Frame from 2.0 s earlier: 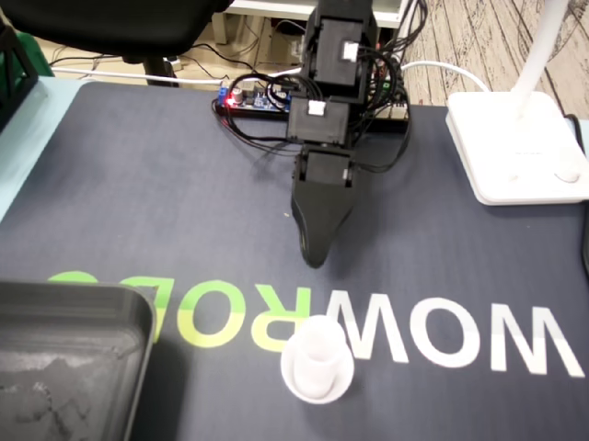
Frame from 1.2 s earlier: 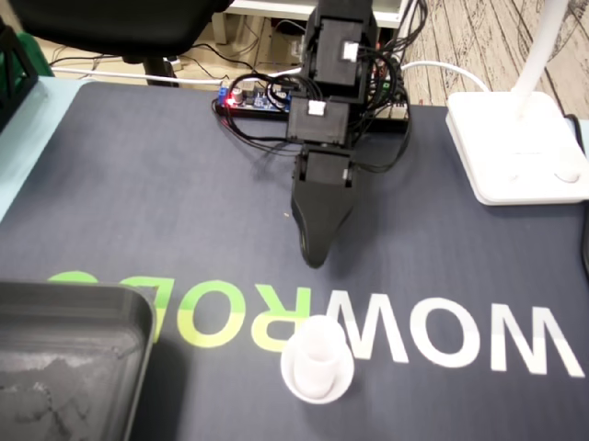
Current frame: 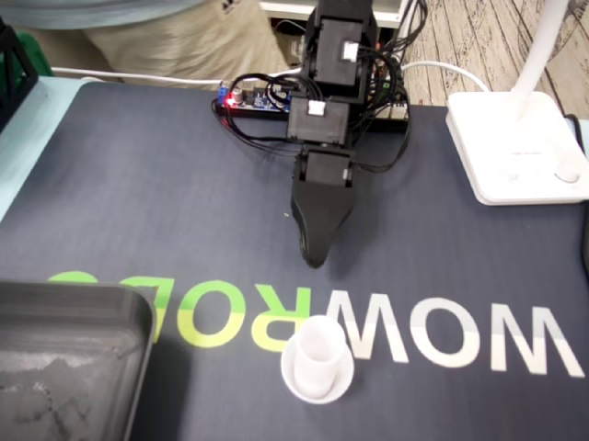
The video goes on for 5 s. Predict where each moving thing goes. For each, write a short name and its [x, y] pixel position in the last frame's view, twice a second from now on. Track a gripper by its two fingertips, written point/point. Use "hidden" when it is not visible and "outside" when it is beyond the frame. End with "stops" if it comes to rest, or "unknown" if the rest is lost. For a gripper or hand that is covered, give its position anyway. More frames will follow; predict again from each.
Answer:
black robot gripper: [313, 264]/[316, 266] [313, 264]/[316, 266] [313, 264]/[316, 266] [313, 264]/[316, 266] [292, 261]/[333, 263] [283, 254]/[357, 256] [280, 256]/[379, 259] [277, 283]/[381, 288] [274, 322]/[373, 328] [273, 360]/[365, 367] [279, 392]/[358, 399]

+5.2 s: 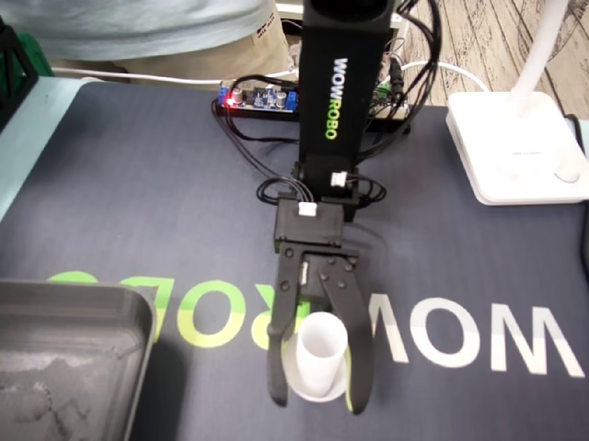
tall white cup: [320, 353] [315, 354] [307, 351] [292, 333] [120, 355] hidden hidden hidden [103, 326] [247, 292] [288, 312]
black robot gripper: [281, 404]/[355, 412] [285, 405]/[341, 412] [285, 402]/[327, 409] [263, 389]/[313, 396] [97, 394]/[119, 401] outside outside outside [5, 375]/[11, 373] [206, 350]/[248, 355] [256, 371]/[304, 380]

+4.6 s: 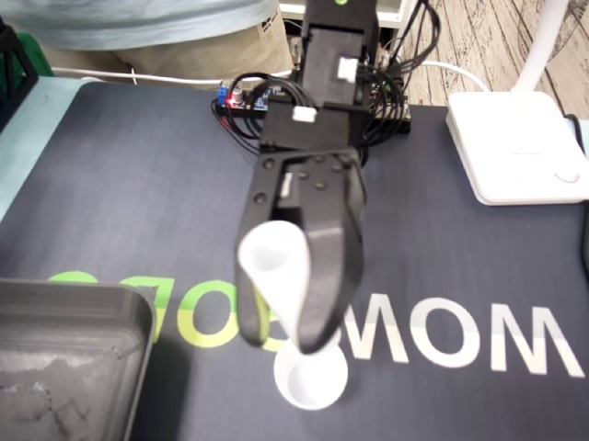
tall white cup: [283, 283] [289, 320] [324, 346] [322, 354] [319, 359] [316, 364] stops
black robot gripper: [257, 344]/[307, 351] [256, 378]/[304, 388] [294, 413]/[341, 420] [294, 417]/[340, 424] [299, 365]/[338, 365] [303, 313]/[337, 306] [309, 277]/[330, 270] [316, 268]/[321, 270] stops

